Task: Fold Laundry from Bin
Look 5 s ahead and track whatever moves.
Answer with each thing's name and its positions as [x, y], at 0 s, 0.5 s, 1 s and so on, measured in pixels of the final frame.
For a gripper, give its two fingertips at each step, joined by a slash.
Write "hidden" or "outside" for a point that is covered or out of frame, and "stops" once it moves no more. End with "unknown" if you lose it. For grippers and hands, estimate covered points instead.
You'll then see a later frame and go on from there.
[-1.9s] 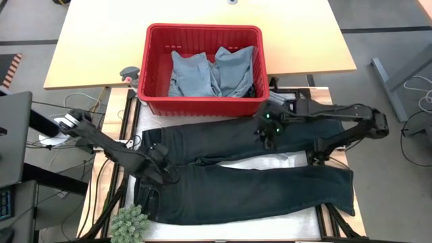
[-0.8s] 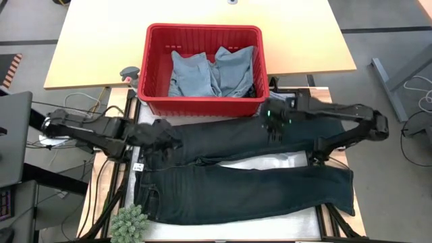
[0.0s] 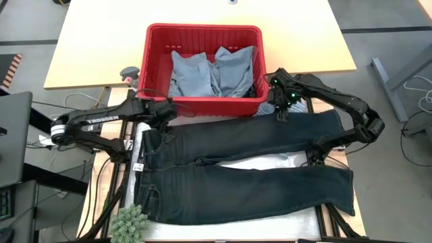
robot's left gripper: [167, 123]/[171, 131] [161, 134]/[164, 142] [159, 128]/[163, 134] [155, 125]/[160, 131] [155, 133]/[159, 138] [156, 134]/[156, 135] [155, 134]/[156, 135] [155, 134]/[156, 135] [154, 131]/[154, 131] [155, 130]/[155, 130] [159, 120]/[159, 120]
robot's right gripper: [272, 114]/[273, 107] [272, 114]/[273, 107] [272, 114]/[273, 108] [272, 114]/[272, 108] [272, 115]/[273, 108] [279, 118]/[281, 113] [288, 115]/[288, 110] [290, 117]/[290, 113] [288, 110]/[288, 110] [291, 105]/[291, 105] [293, 106]/[293, 106]

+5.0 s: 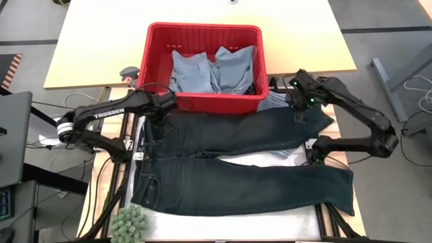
dark blue jeans: [236, 162] [233, 163] [232, 163] [233, 163] [233, 163] [233, 163] [232, 158] [230, 153] stops
robot's left gripper: [159, 120]/[159, 120] [155, 130]/[155, 130] [160, 126]/[160, 126] [158, 133]/[158, 133] [158, 131]/[158, 131] [153, 131]/[153, 131] [141, 116]/[141, 116] stops
robot's right gripper: [293, 106]/[293, 106] [294, 112]/[294, 112] [293, 116]/[293, 116] [292, 118]/[292, 118] [287, 119]/[287, 119] [300, 113]/[300, 113] [321, 96]/[321, 96] [308, 111]/[308, 111] [288, 116]/[293, 104] [288, 114]/[291, 103] [284, 117]/[286, 109]

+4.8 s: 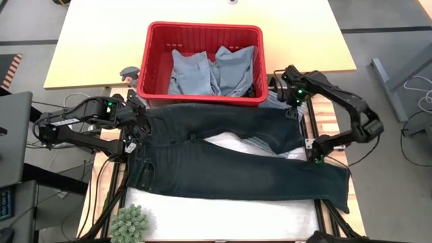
dark blue jeans: [230, 153] [230, 153] [230, 155] [231, 158] [232, 162] [235, 167] [236, 172] [236, 176] stops
robot's left gripper: [140, 114]/[140, 114] [140, 113]/[140, 113] [141, 116]/[141, 116] [143, 115]/[143, 115] [145, 132]/[145, 132] [145, 149]/[145, 149] [143, 165]/[143, 165] [142, 173]/[142, 173] [140, 179]/[139, 182] [151, 180]/[151, 190] [174, 183]/[174, 185]
robot's right gripper: [285, 115]/[287, 105] [286, 116]/[286, 116] [298, 105]/[298, 105] [302, 109]/[302, 108] [286, 134]/[286, 134] [292, 168]/[293, 167] [311, 186]/[311, 185] stops

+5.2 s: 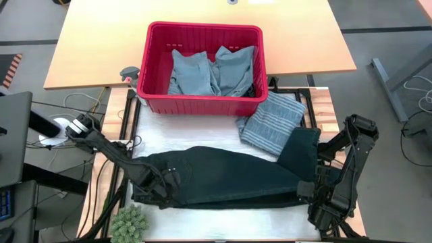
robot's left gripper: [171, 187]/[171, 187] [159, 188]/[159, 188] [154, 185]/[154, 185] [154, 186]/[154, 186] [154, 185]/[154, 185] [153, 185]/[153, 185] [153, 185]/[153, 185] [154, 185]/[154, 185] [154, 186]/[154, 186] [154, 186]/[154, 186] [157, 188]/[157, 188]
robot's right gripper: [313, 188]/[313, 187] [307, 196]/[307, 194] [304, 192]/[310, 184] [298, 182]/[308, 180] [306, 180]/[316, 180] [302, 173]/[312, 173] [305, 173]/[306, 173] [293, 174]/[294, 174] [262, 160]/[263, 160] [225, 166]/[226, 166] [235, 191]/[235, 185]

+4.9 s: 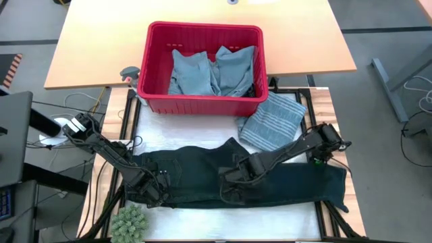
robot's left gripper: [156, 187]/[156, 187] [173, 185]/[173, 185] [203, 141]/[207, 145] [222, 136]/[225, 141] [229, 139]/[232, 144] [230, 144]/[233, 149] [234, 153]/[234, 153] [217, 148]/[217, 148] [197, 156]/[197, 156] [183, 154]/[183, 154] [173, 163]/[173, 163]
robot's right gripper: [231, 187]/[231, 183] [245, 206]/[244, 194] [247, 211]/[248, 198] [244, 212]/[248, 200] [243, 213]/[247, 201] [242, 211]/[246, 200] [242, 212]/[247, 200] [251, 206]/[258, 195] [255, 188]/[263, 179] [259, 183]/[267, 174] [255, 178]/[261, 168]

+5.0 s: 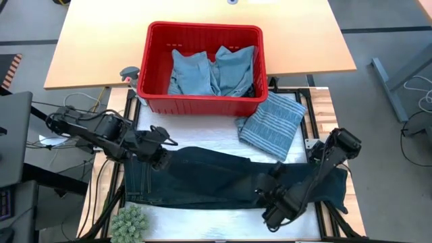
robot's left gripper: [173, 163]/[173, 163] [169, 169]/[169, 169] [170, 161]/[170, 161] [168, 167]/[168, 167] [168, 167]/[169, 168] [170, 165]/[170, 165] [170, 163]/[171, 163] [171, 161]/[171, 161] [172, 154]/[172, 154] [165, 154]/[165, 154] [164, 158]/[164, 158]
robot's right gripper: [255, 178]/[261, 168] [245, 175]/[248, 164] [239, 169]/[241, 160] [245, 163]/[245, 162] [243, 160]/[242, 160] [246, 162]/[246, 163] [247, 174]/[245, 174] [257, 176]/[249, 171] [255, 168]/[253, 157] [249, 166]/[251, 158] [248, 162]/[250, 154]

